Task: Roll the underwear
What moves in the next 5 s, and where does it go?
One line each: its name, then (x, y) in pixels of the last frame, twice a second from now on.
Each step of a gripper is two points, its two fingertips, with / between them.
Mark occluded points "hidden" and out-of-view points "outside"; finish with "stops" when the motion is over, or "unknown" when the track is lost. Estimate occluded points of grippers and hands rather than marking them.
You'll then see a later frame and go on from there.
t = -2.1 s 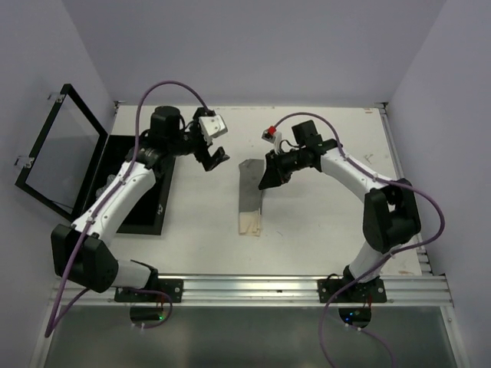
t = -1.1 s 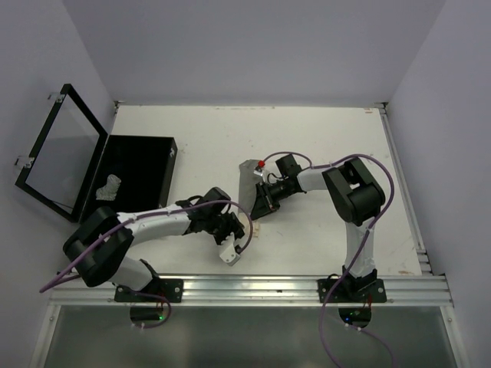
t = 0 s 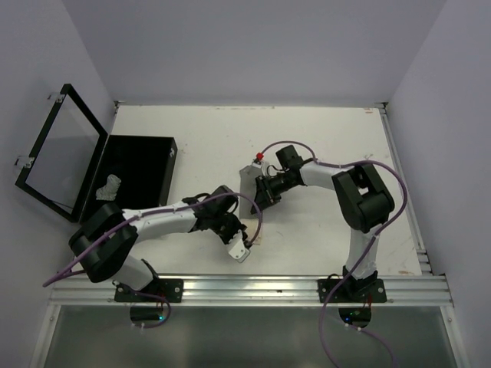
grey underwear with beige waistband: (251, 204) (252, 197) (252, 196) (253, 195) (253, 194) (254, 193) (253, 193) (252, 193) (250, 193) (249, 197) (251, 204)
robot's left gripper: (246, 236)/(246, 236) (250, 210)/(250, 210) (248, 213)/(248, 213) (250, 210)/(250, 210) (249, 210)/(249, 210) (249, 209)/(249, 209) (247, 207)/(246, 213) (249, 215)/(246, 224) (249, 218)/(248, 223) (251, 227)/(251, 227) (252, 227)/(252, 227)
robot's right gripper: (251, 212)/(253, 212) (253, 218)/(255, 217) (256, 215)/(257, 214) (261, 201)/(263, 200) (255, 209)/(257, 210) (250, 204)/(252, 204) (253, 215)/(255, 215) (252, 215)/(254, 216) (252, 215)/(254, 216) (266, 175)/(271, 176) (288, 164)/(304, 148)

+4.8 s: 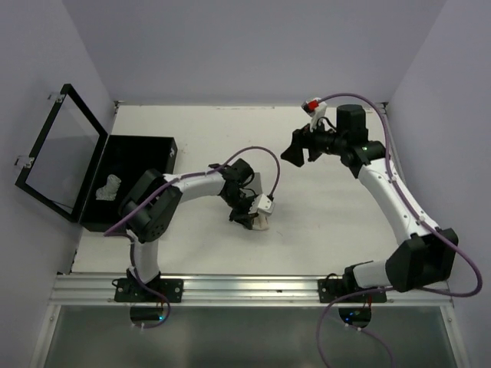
grey underwear with beige waistband: (252, 202) (250, 207) (244, 211) (237, 214) (233, 215) (228, 219) stops
robot's left gripper: (252, 228)/(252, 228) (251, 229)/(251, 229) (243, 237)/(243, 237) (234, 240)/(234, 240) (232, 240)/(232, 241) (218, 186)/(218, 190) (192, 203)/(193, 214) (220, 238)/(217, 249) (223, 239)/(220, 250) (224, 236)/(221, 247) (226, 242)/(226, 242)
robot's right gripper: (282, 155)/(296, 144) (294, 205)/(298, 190) (263, 241)/(261, 226) (243, 249)/(239, 236) (236, 241)/(235, 239) (231, 249)/(230, 249) (227, 244)/(227, 244) (226, 243)/(226, 243) (227, 243)/(227, 243) (227, 243)/(226, 242) (229, 234)/(230, 234)

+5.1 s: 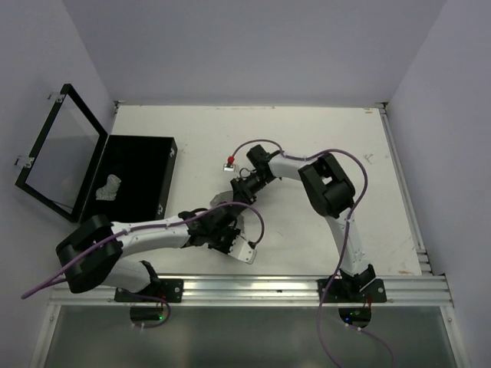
grey underwear with beige waistband: (228, 217) (236, 218) (239, 223) (236, 224) (233, 225) (228, 221) (222, 224) (221, 226) (221, 226) (228, 218) (237, 214)
robot's left gripper: (231, 244)/(231, 244) (235, 241)/(235, 241) (237, 246)/(237, 246) (236, 246)/(236, 246) (234, 246)/(234, 246) (225, 234)/(224, 237) (188, 150)/(192, 159) (202, 222)/(201, 234) (220, 242)/(216, 253) (226, 240)/(225, 242) (237, 230)/(236, 232)
robot's right gripper: (231, 216)/(233, 215) (276, 178)/(279, 174) (258, 235)/(257, 227) (245, 250)/(243, 239) (240, 246)/(239, 242) (232, 244)/(232, 243) (228, 244)/(228, 243) (226, 245)/(226, 244) (227, 244)/(227, 244) (230, 236)/(230, 234) (268, 169)/(273, 162)

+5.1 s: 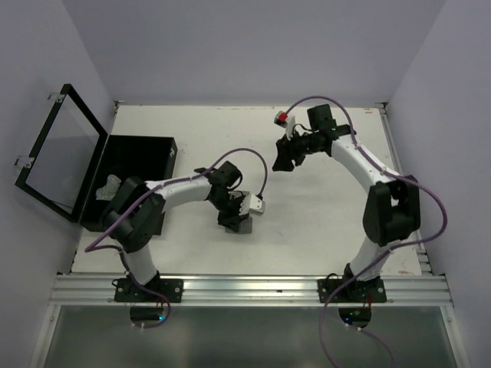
grey underwear with beige waistband: (239, 213) (238, 213) (236, 213) (234, 213) (232, 212) (231, 212) (225, 212) (217, 213) stops
robot's left gripper: (237, 229)/(237, 232) (238, 226)/(238, 227) (236, 225)/(236, 226) (234, 225)/(234, 226) (233, 226)/(234, 227) (232, 226)/(232, 227) (220, 189)/(221, 198) (152, 101)/(175, 130) (190, 194)/(194, 214) (210, 230)/(209, 241) (214, 224)/(213, 235)
robot's right gripper: (272, 169)/(278, 161) (265, 214)/(266, 204) (246, 233)/(245, 223) (245, 232)/(244, 221) (240, 227)/(237, 214) (237, 228)/(236, 226) (232, 229)/(231, 227) (224, 229)/(223, 227) (222, 226)/(222, 225) (222, 229)/(222, 228) (222, 231)/(222, 230)

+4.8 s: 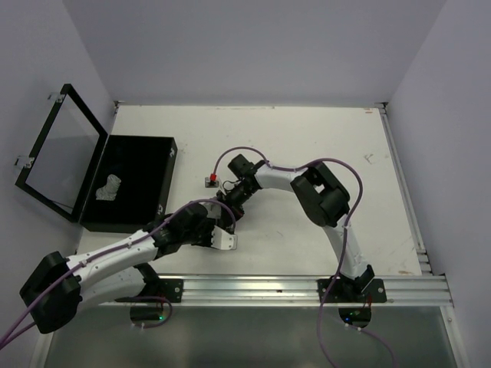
grey underwear with beige waistband: (215, 214) (216, 215) (226, 213) (234, 212) (233, 212) (232, 211) stops
robot's left gripper: (214, 224)/(213, 235) (214, 228)/(213, 236) (222, 230)/(222, 230) (230, 226)/(230, 226) (232, 221)/(232, 222) (232, 220)/(232, 221) (232, 220)/(232, 221) (230, 219)/(230, 221) (209, 156)/(211, 163) (203, 197)/(204, 207) (224, 219)/(223, 230)
robot's right gripper: (222, 230)/(222, 229) (223, 232)/(223, 232) (229, 221)/(231, 217) (269, 167)/(273, 161) (278, 210)/(279, 202) (244, 232)/(243, 222) (239, 226)/(237, 216) (235, 220)/(234, 220) (234, 222)/(233, 222) (229, 220)/(229, 219) (229, 223)/(229, 223)

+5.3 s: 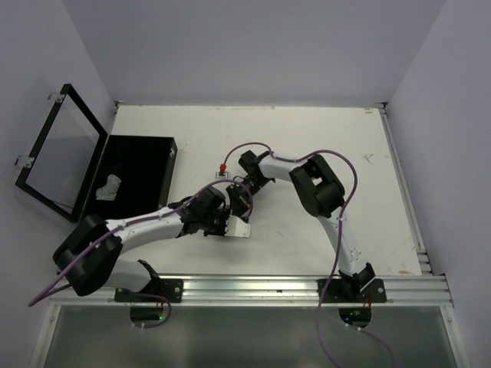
robot's left gripper: (225, 225)/(225, 229) (231, 226)/(231, 228) (234, 213)/(234, 214) (235, 211)/(235, 213) (235, 211)/(235, 213) (235, 211)/(235, 213) (235, 211)/(235, 213) (233, 208)/(232, 212) (205, 174)/(206, 181) (212, 196)/(212, 207) (232, 205)/(230, 217)
robot's right gripper: (230, 224)/(230, 224) (234, 190)/(237, 184) (270, 162)/(273, 156) (249, 210)/(250, 201) (241, 219)/(241, 208) (239, 217)/(239, 208) (239, 220)/(237, 209) (235, 213)/(235, 212) (235, 208)/(235, 207) stops

